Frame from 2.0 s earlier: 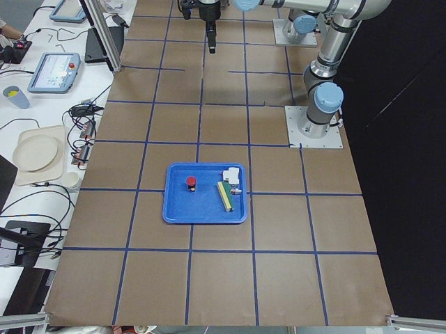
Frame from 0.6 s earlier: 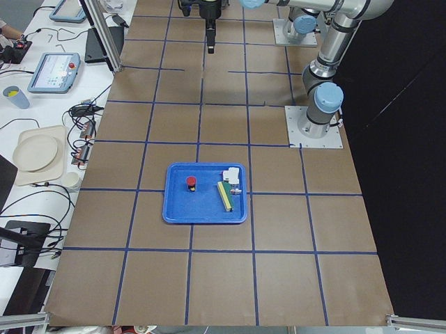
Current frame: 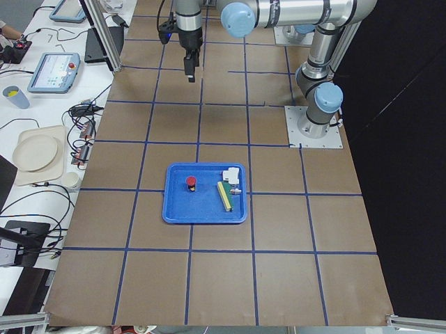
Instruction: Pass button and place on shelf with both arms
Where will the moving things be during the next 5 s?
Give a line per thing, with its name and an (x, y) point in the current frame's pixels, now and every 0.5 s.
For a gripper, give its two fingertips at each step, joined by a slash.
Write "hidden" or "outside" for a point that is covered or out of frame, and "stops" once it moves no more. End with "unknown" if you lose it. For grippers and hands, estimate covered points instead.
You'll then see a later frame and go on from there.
red push button: (191, 184) (191, 184) (191, 184) (191, 184) (191, 184) (191, 184) (192, 181) (193, 172) (195, 137) (199, 85) (203, 37)
robot's left gripper: (192, 84)/(196, 69) (174, 139)/(181, 121) (168, 171)/(178, 153) (179, 185)/(190, 167) (187, 187)/(196, 170) (188, 188)/(196, 172) (189, 188)/(194, 176) (190, 183)/(194, 176) (192, 134)/(196, 127) (195, 89)/(198, 81) (199, 49)/(200, 40)

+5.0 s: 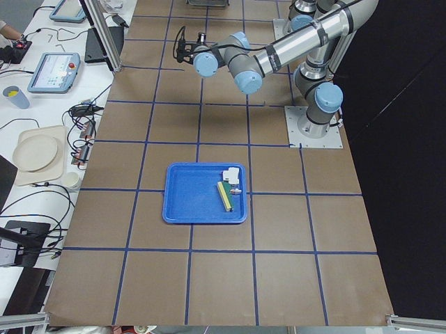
robot's left gripper: (198, 51)/(199, 43) (208, 20)/(209, 11) (210, 14)/(212, 6) (208, 9)/(210, 1) stops
robot's right gripper: outside outside outside outside/(220, 0) outside (205, 0)/(225, 2) (205, 1)/(224, 1) outside/(222, 2) (205, 5)/(224, 5) stops

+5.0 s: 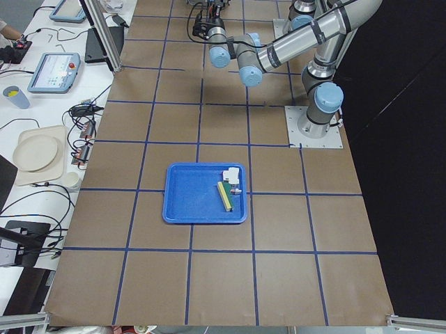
robot's left gripper: (211, 11)/(214, 3) (211, 11)/(213, 3) (211, 13)/(213, 4) (210, 17)/outside (203, 21)/outside (192, 52)/(189, 31) (184, 62)/(180, 41) (196, 58)/(195, 43) (205, 57)/(204, 42) stops
robot's right gripper: (207, 6)/(223, 6) (211, 5)/(219, 5) (211, 4)/(218, 4) (210, 3)/(217, 4) outside outside outside outside outside outside outside

